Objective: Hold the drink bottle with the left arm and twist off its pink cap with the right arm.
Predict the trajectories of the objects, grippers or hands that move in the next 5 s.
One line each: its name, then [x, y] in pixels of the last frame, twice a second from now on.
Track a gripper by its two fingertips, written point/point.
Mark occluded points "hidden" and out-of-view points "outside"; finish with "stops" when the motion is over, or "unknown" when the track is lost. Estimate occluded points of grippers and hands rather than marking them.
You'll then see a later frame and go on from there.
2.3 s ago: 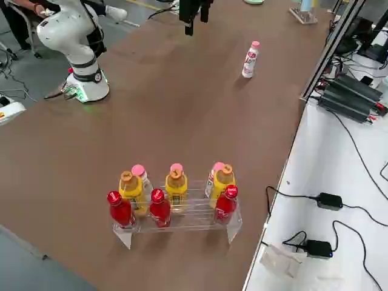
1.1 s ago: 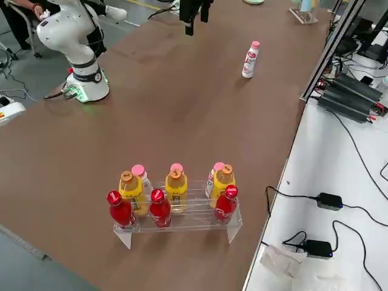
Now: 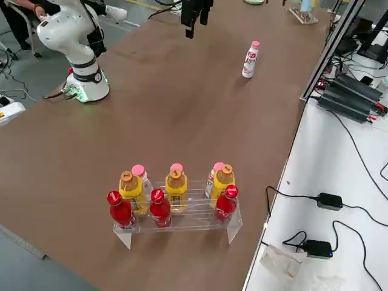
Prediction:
left gripper: [190, 38]/[204, 24] [191, 37]/[204, 23] [192, 36]/[204, 22] [193, 35]/[204, 21] [194, 34]/[205, 20] [195, 33]/[205, 19] [200, 33]/[209, 19] [207, 34]/[214, 20] [210, 37]/[217, 23] [213, 40]/[220, 26] [215, 42]/[221, 28]
right gripper: [267, 3]/[283, 6] [260, 16]/[276, 19] [253, 29]/[269, 32] [246, 42]/[262, 45] [244, 48]/[260, 51] [241, 55]/[258, 57] [240, 57]/[257, 59] [238, 59]/[256, 61] [238, 60]/[256, 62] stops

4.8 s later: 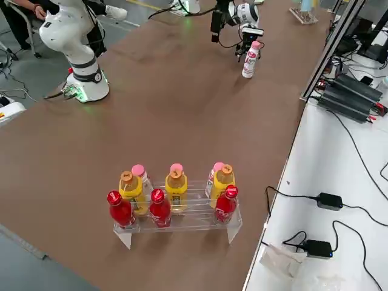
left gripper: [215, 42]/[221, 28] [215, 42]/[221, 28] [216, 42]/[222, 28] [220, 42]/[225, 28] [227, 38]/[231, 24] [234, 33]/[238, 20] [239, 36]/[242, 23] [243, 40]/[246, 27] [246, 43]/[248, 30] [248, 44]/[250, 32] [250, 46]/[252, 34]

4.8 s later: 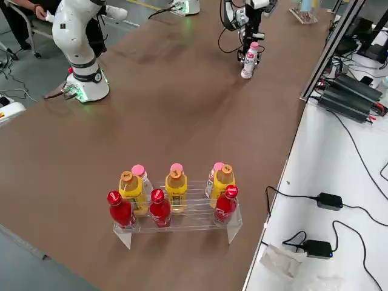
left gripper: [249, 45]/[252, 33] [251, 48]/[253, 36] [252, 49]/[255, 38] [252, 49]/[255, 40] [253, 48]/[256, 42] [254, 48]/[255, 43] [255, 47]/[253, 44] [257, 47]/[252, 44] stops

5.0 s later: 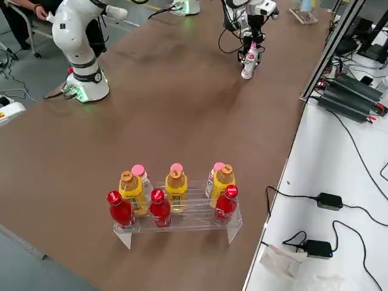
pink bottle cap: [255, 45] [255, 45] [255, 44] [256, 43] [257, 41] [253, 53] [245, 74] [239, 91] [236, 96] [234, 101] [233, 102]
left gripper: [258, 46]/[250, 45] [258, 46]/[250, 45] [259, 45]/[251, 44] [260, 43]/[252, 41] [260, 42]/[253, 39] [256, 54]/[250, 51] [249, 76]/[243, 71] [243, 94]/[238, 89] [240, 97]/[236, 92] [237, 100]/[234, 95] [224, 84]/[226, 75]

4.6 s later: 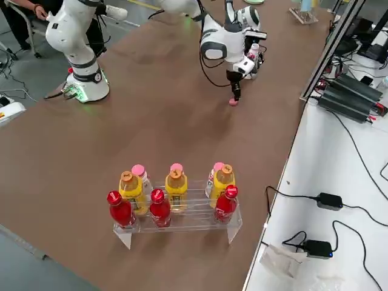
left gripper: [236, 101]/[233, 95] [221, 80]/[224, 70] [206, 59]/[214, 46] [195, 47]/[206, 33] [186, 42]/[200, 28] [178, 37]/[194, 24] [176, 35]/[192, 22] [177, 35]/[193, 21] [179, 35]/[195, 21] [179, 34]/[196, 20] [180, 32]/[196, 18]
right gripper: [244, 67]/[256, 69] [246, 65]/[260, 68] [248, 64]/[264, 68] [249, 61]/[266, 65] [250, 58]/[267, 62] [252, 55]/[267, 58] [255, 42]/[271, 46] [261, 23]/[276, 27] [266, 4]/[281, 9] outside outside

